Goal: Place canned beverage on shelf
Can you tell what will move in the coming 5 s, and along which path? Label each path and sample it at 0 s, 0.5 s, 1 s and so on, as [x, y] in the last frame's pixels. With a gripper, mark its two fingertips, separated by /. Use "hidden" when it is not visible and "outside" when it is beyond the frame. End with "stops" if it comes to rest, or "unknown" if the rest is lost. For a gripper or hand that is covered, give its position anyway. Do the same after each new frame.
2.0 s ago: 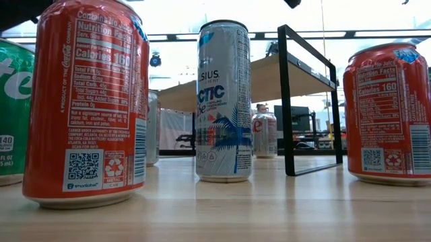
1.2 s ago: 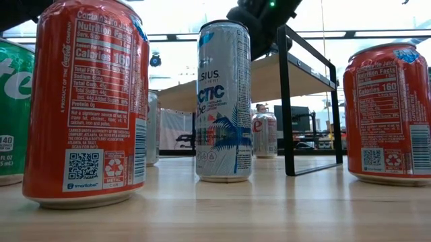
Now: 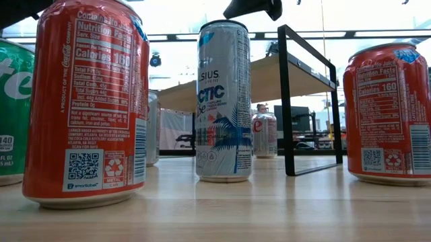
robot's right gripper: [224, 17]/[224, 17] outside outside outside outside outside outside outside [273, 5]/[273, 5] [291, 3]/[291, 3] [292, 5]/[292, 5]

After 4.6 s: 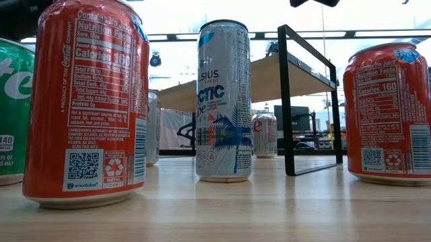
robot's left gripper: outside outside outside outside [114, 2]/[114, 2] [119, 13]/[119, 13] [122, 15]/[122, 15] [129, 21]/[129, 21] [133, 23]/[133, 23] [123, 27]/[123, 27] outside
robot's right gripper: [291, 3]/[291, 3] [293, 6]/[292, 6] [304, 28]/[304, 28] [317, 31]/[317, 31] [350, 14]/[350, 14] outside outside outside outside outside outside

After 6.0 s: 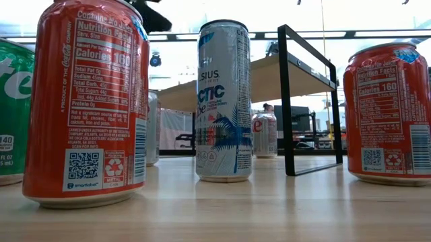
slim white and blue Celsius can: [224, 101] [224, 101] [224, 101] [224, 101] [225, 101] [224, 92] [222, 77] [220, 56] [211, 19] [197, 1] [181, 22]
robot's left gripper: [172, 25]/outside [199, 46]/[195, 19] [201, 47]/[199, 16] [217, 52]/[216, 20] [227, 62]/[228, 32] [234, 64]/[238, 39] [232, 56]/[234, 34] [226, 14]/outside outside outside [172, 10]/outside

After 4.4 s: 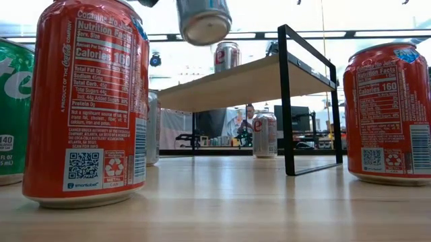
slim white and blue Celsius can: [201, 3] [185, 18] [172, 36] [172, 42] [171, 46] [174, 51] [176, 56] [177, 59] stops
robot's left gripper: outside [174, 4]/outside [174, 21]/[180, 8] [174, 22]/[180, 13] [176, 32]/[183, 25] [178, 37]/[185, 30] [179, 38]/[187, 30] [179, 41]/[187, 33] [180, 42]/[189, 32] [179, 37]/[188, 27] [168, 14]/[174, 0]

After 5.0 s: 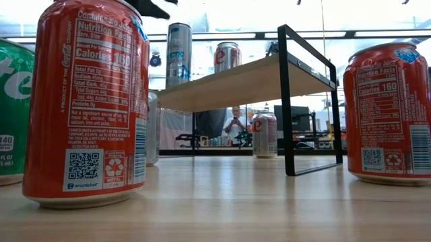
slim white and blue Celsius can: [178, 59] [178, 59] [178, 59] [178, 59] [180, 60] [184, 62] [187, 64] [187, 64] [187, 64] [187, 65] [189, 68]
robot's left gripper: [168, 14]/[174, 0] outside outside outside outside stops
robot's right gripper: outside outside [187, 6]/[187, 6] [172, 20]/[172, 20] [169, 24]/[169, 24] [176, 32]/[176, 32] [173, 17]/[173, 17] [186, 20]/[186, 20] [187, 35]/[187, 35] stops

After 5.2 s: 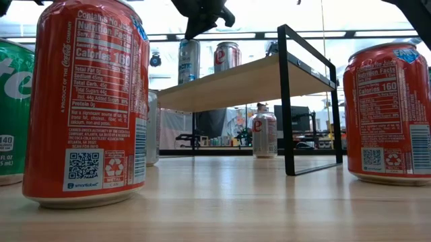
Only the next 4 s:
robot's right gripper: [189, 38]/[189, 38] [188, 42]/[188, 42] [187, 40]/[187, 40] [192, 47]/[192, 47] [188, 36]/[188, 36] [198, 46]/[199, 46] [197, 42]/[197, 42] [183, 34]/[183, 34] [190, 46]/[190, 46]

